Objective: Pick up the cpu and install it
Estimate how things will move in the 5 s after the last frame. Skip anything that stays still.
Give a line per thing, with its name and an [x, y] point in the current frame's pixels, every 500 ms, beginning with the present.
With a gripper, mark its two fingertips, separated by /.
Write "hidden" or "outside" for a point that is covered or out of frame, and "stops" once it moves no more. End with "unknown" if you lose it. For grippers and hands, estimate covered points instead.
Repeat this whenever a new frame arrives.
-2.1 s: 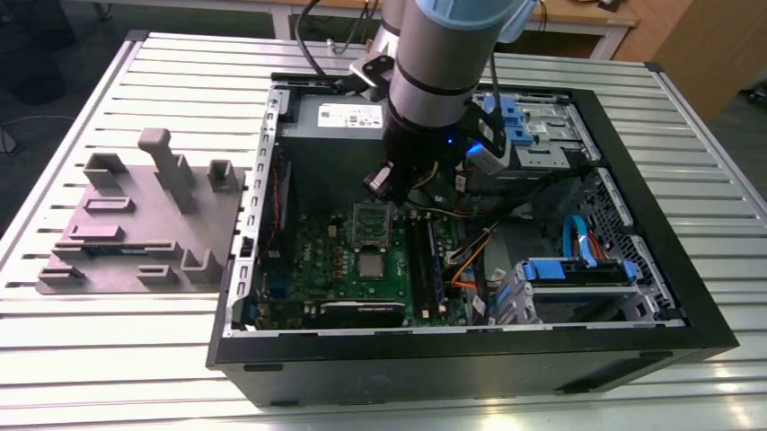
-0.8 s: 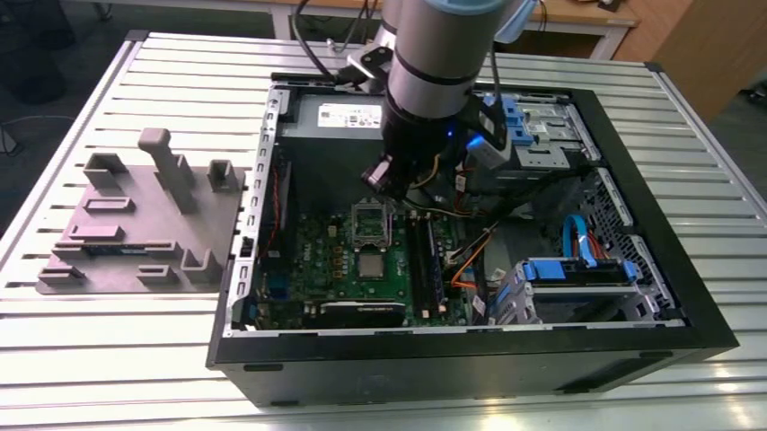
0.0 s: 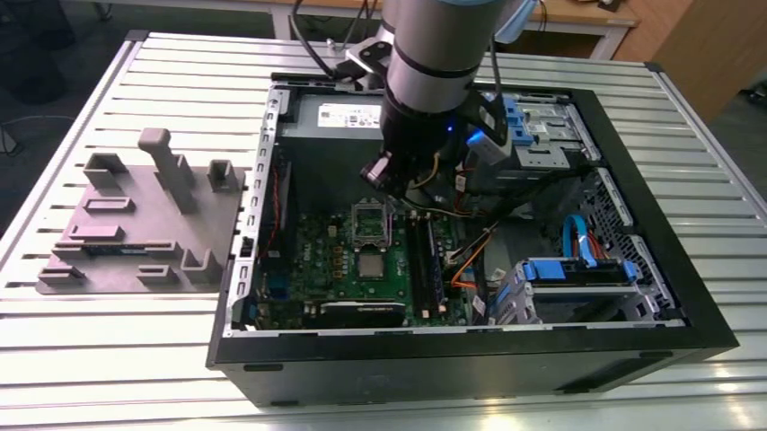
gripper: [398, 192]/[398, 192] [397, 191]/[397, 191] [397, 189]/[397, 189] [397, 188]/[397, 188] [397, 186]/[396, 186] [396, 184]/[396, 184] [396, 183]/[396, 183] [395, 181]/[395, 181] stops

